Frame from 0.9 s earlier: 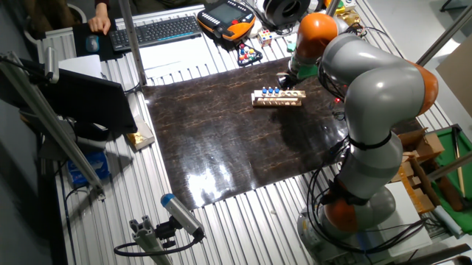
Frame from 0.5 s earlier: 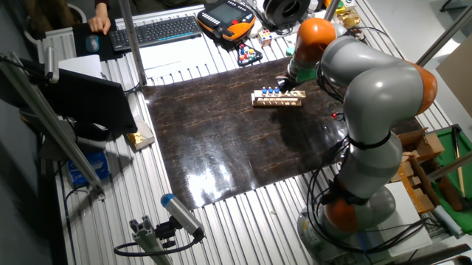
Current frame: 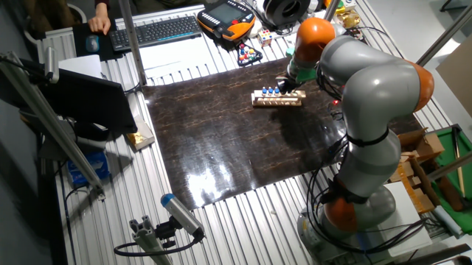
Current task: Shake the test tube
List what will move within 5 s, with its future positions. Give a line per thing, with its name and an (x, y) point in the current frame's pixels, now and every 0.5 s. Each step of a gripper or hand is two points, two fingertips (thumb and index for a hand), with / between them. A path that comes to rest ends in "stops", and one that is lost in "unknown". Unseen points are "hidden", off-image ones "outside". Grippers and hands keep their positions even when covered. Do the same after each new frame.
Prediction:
human hand: (105, 34)/(100, 30) (105, 34)/(100, 30) (105, 34)/(100, 30) (105, 34)/(100, 30) (105, 34)/(100, 30) (105, 34)/(100, 30) (104, 29)/(98, 28) (143, 13)/(138, 18) (180, 10)/(181, 21) (184, 11)/(184, 23) (183, 13)/(182, 24)
gripper: (282, 92)/(286, 92) (282, 93)/(285, 92) (282, 93)/(285, 92) (280, 94)/(286, 92) (283, 92)/(289, 90) (289, 87)/(290, 86) stops

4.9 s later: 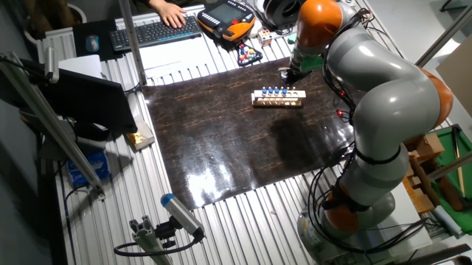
human hand: (184, 12)/(184, 24) (178, 16)/(175, 27) (188, 15)/(187, 25) (182, 11)/(183, 21) (178, 12)/(178, 21) (176, 14)/(175, 22) (173, 16)/(171, 23) (180, 16)/(180, 22) (176, 18)/(177, 25) (167, 21)/(169, 29) (188, 18)/(187, 25)

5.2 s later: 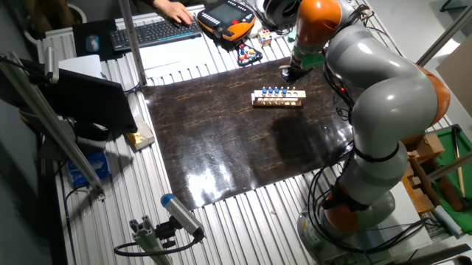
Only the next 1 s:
human hand: (192, 17)/(190, 24) (148, 25)/(143, 31) (105, 34)/(97, 38)

